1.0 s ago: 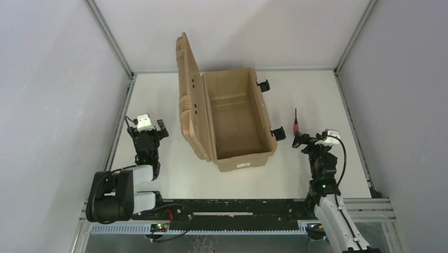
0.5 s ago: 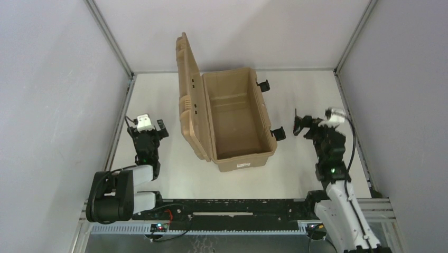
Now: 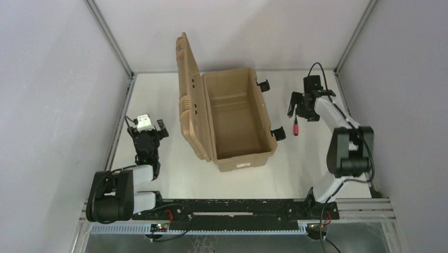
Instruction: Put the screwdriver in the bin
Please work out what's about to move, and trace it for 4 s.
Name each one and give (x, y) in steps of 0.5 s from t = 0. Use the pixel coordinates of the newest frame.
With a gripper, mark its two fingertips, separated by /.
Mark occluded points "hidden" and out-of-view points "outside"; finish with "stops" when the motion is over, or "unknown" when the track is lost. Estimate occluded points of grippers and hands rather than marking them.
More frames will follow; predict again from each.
red-handled screwdriver: (296, 123) (297, 121) (296, 101) (255, 89) (234, 125) stops
right gripper: (289, 117)/(308, 120) (291, 126)/(302, 128) (292, 105)/(298, 106) (253, 94)/(260, 95) (232, 130)/(240, 129) (228, 130)/(242, 127) (245, 103)/(265, 102) (289, 108)/(307, 113) (291, 134)/(307, 138)

